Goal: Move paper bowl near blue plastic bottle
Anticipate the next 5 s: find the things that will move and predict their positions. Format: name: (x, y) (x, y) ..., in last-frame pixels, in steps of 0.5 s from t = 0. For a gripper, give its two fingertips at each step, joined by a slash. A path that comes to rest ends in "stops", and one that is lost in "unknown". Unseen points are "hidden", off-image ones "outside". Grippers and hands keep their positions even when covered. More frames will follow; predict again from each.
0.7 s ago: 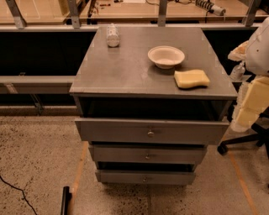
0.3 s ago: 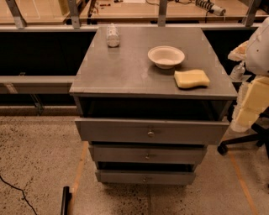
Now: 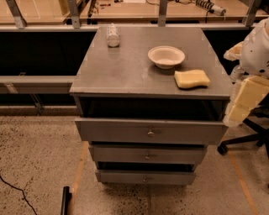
white paper bowl: (166, 57) (166, 57) (166, 57) (166, 57) (166, 57) (166, 57) (166, 57) (166, 57) (166, 56) (162, 55) (149, 52)
robot gripper with yellow fingers: (229, 123)/(225, 56) (210, 109)/(211, 54) (201, 100)/(204, 51) (195, 93)/(202, 47) (182, 84)/(193, 42) (168, 78)/(181, 41) (159, 76)/(174, 41) (154, 74)/(170, 43) (153, 72)/(165, 52) (150, 69)/(156, 57) (140, 62)/(144, 54)

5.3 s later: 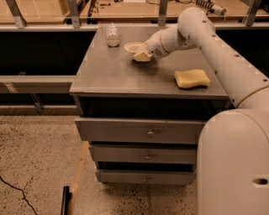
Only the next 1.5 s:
white paper bowl: (141, 51) (131, 46) (124, 43) (124, 47)
robot gripper with yellow fingers: (133, 58)/(135, 51) (125, 53)/(126, 48) (116, 50)/(119, 45) (116, 55)/(123, 41)

